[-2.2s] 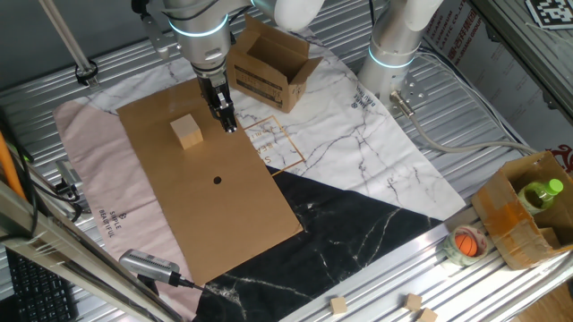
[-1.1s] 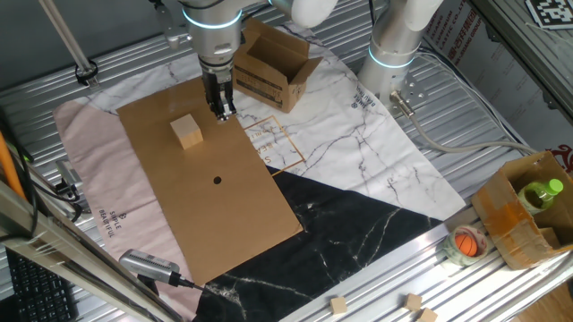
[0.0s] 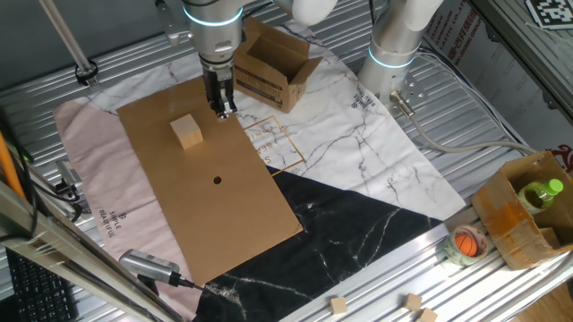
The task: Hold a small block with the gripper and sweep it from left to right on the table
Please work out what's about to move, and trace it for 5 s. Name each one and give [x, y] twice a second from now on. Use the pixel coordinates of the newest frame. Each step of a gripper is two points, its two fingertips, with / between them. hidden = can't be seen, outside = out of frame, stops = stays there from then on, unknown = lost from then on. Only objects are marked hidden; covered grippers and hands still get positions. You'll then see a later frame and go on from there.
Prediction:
gripper: [221, 119]/[221, 119] [220, 117]/[220, 117] [193, 112]/[193, 112] [168, 113]/[168, 113] [175, 112]/[175, 112] [181, 112]/[181, 112] [183, 115]/[183, 115] [183, 118]/[183, 118] stops

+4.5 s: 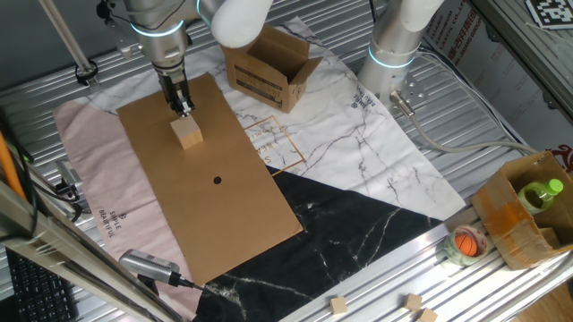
gripper: [182, 119]/[182, 119] [185, 122]/[180, 115] [187, 126]/[178, 111] [188, 128]/[178, 113] [188, 130]/[177, 111] [188, 132]/[176, 112] [189, 134]/[177, 114] [189, 136]/[177, 116] stops

